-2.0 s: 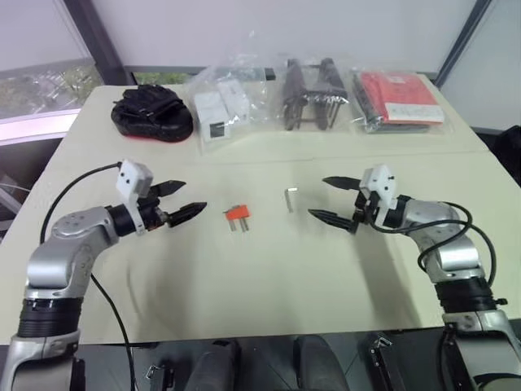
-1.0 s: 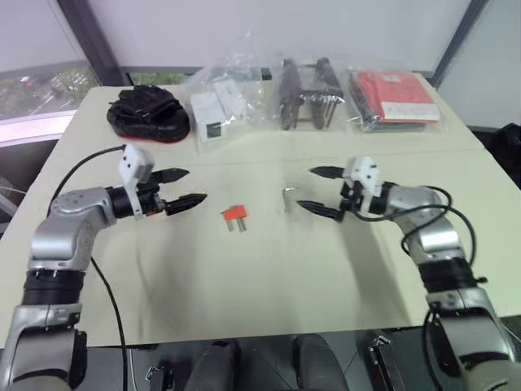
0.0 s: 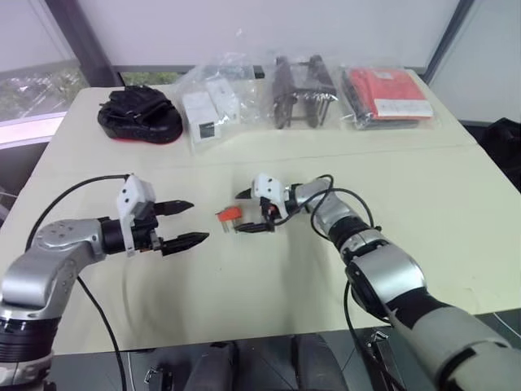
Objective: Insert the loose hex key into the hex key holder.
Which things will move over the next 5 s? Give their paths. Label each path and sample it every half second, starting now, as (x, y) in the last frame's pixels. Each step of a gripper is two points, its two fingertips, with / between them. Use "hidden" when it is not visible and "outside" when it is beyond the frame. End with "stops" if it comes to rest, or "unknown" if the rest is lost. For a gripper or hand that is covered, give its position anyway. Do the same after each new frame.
orange hex key holder with keys: (230, 216) (230, 216) (230, 216) (230, 216) (234, 206) (246, 180) (255, 152) (248, 156) (243, 158) (243, 157) (240, 161)
left gripper: (195, 204)/(209, 235) (193, 207)/(209, 235) (192, 209)/(208, 237) (192, 207)/(207, 237) (195, 190)/(209, 220) (196, 162)/(212, 189) (228, 156)/(238, 176) (245, 142)/(255, 160) (248, 151)/(256, 154) (247, 149)/(257, 159) (246, 158)/(254, 162)
right gripper: (235, 197)/(234, 228) (231, 209)/(228, 219) (239, 194)/(236, 217) (241, 193)/(239, 223) (243, 188)/(240, 216) (254, 168)/(253, 187) (262, 141)/(262, 158) (255, 144)/(257, 162) (249, 147)/(252, 164) (250, 146)/(253, 163) (261, 145)/(258, 166)

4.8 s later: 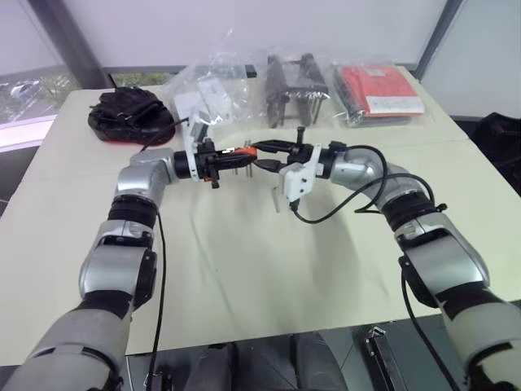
orange hex key holder with keys: (243, 156) (234, 170) (230, 182) (231, 188) (234, 191) (238, 183) (250, 165) (259, 154) (261, 150) (260, 146) (258, 146)
silver L-shaped hex key: (276, 198) (277, 198) (282, 198) (284, 198) hidden (278, 113) (271, 110) (266, 112) (265, 118) stops
left gripper: (249, 152)/(257, 156) (242, 167)/(249, 172) (238, 180)/(244, 184) (238, 185)/(245, 189) (242, 189)/(248, 193) (245, 182)/(252, 186) (257, 163)/(264, 168) (266, 152)/(273, 157) (269, 147)/(276, 152) (267, 144)/(275, 148) (265, 144)/(273, 148)
right gripper: (250, 145)/(252, 162) (277, 144)/(266, 171) (293, 174)/(265, 192) (294, 194)/(261, 205) (282, 191)/(267, 198) (273, 135)/(271, 137) (266, 94)/(264, 97) (262, 96)/(259, 98) (261, 103)/(259, 105) (265, 99)/(263, 102) (266, 104)/(264, 107)

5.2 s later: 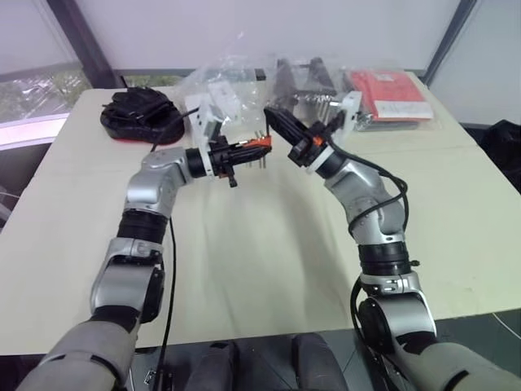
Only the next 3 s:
orange hex key holder with keys: (257, 147) (260, 145) (256, 142) (253, 151) (253, 163) (243, 189) (236, 200)
silver L-shaped hex key: (267, 121) (271, 118) (269, 116) (266, 135) (264, 157) (252, 190) (245, 200)
left gripper: (265, 144)/(272, 148) (267, 143)/(274, 147) (263, 139)/(270, 143) (261, 149)/(268, 152) (259, 161)/(266, 165) (248, 187)/(255, 190) (220, 193)/(237, 201)
right gripper: (266, 107)/(264, 110) (272, 104)/(269, 108) (290, 111)/(263, 124) (285, 122)/(268, 131) (283, 135)/(276, 140) (291, 182)/(290, 185) (292, 196)/(291, 198)

